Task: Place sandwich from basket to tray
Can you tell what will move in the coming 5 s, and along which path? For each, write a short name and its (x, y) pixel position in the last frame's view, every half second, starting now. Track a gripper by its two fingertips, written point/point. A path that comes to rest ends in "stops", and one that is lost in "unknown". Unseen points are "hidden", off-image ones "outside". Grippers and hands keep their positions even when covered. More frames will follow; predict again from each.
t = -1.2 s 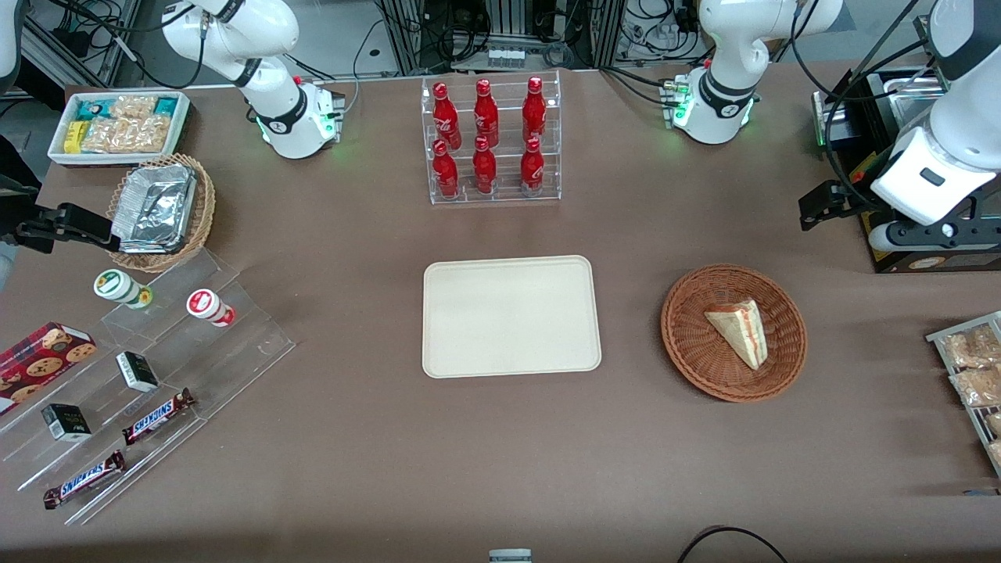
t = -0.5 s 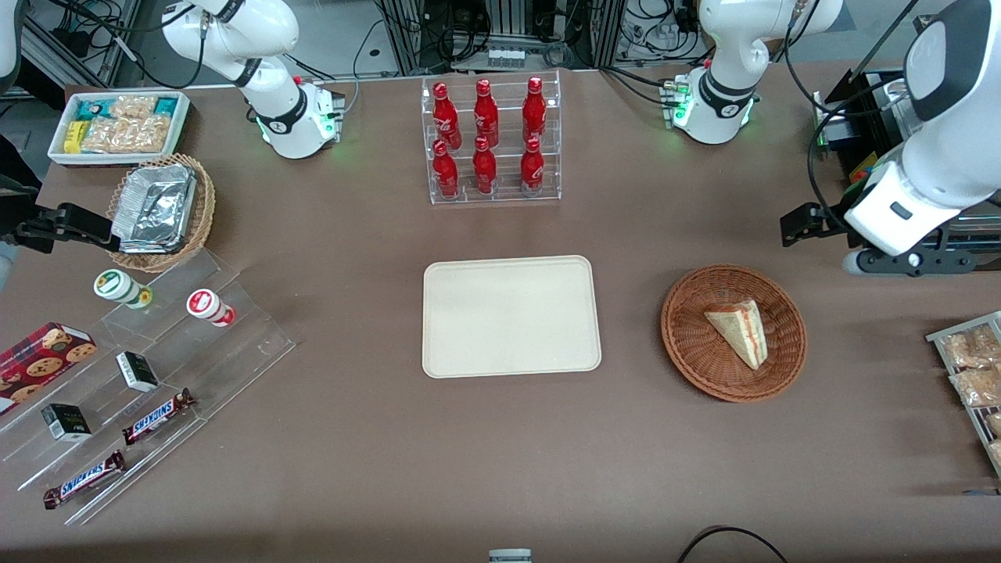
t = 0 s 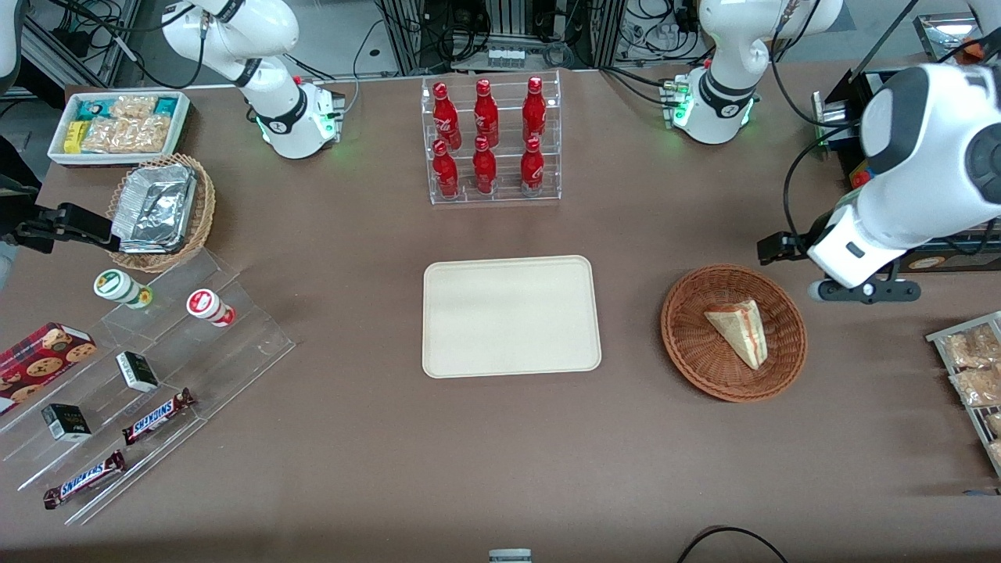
triangular sandwich: (740, 332) (740, 332) (740, 332) (740, 332) (740, 332) (740, 332) (742, 331) (750, 329) (759, 327) (679, 326) (595, 323)
gripper: (763, 260)/(818, 261) (746, 277)/(796, 277) (733, 291)/(779, 289) (729, 309)/(768, 294) (732, 320)/(763, 294) (726, 324)/(756, 299) (724, 327)/(752, 303) (735, 323)/(747, 313) (755, 311)/(761, 307) (678, 301)/(685, 298) (587, 297)/(594, 295)

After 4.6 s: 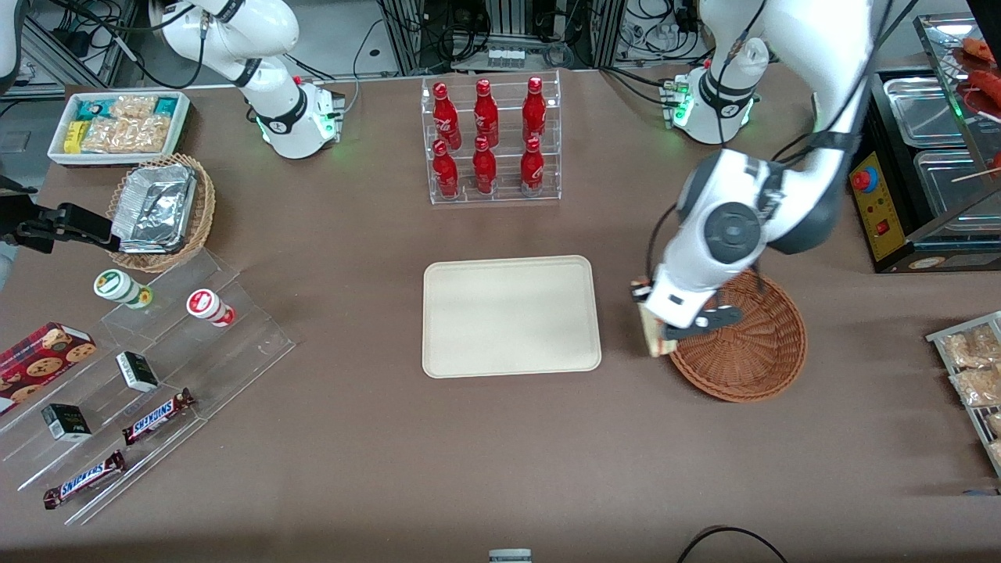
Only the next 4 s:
triangular sandwich: (657, 325) (573, 322) (549, 320) (526, 319) (511, 319) stops
gripper: (655, 297)/(662, 295) (566, 298)/(573, 296) (518, 298)/(524, 296) (503, 298)/(509, 296) (504, 299)/(510, 297) (490, 305)/(520, 295) (484, 286)/(530, 271) (551, 298)/(602, 286) (651, 293)/(706, 291)

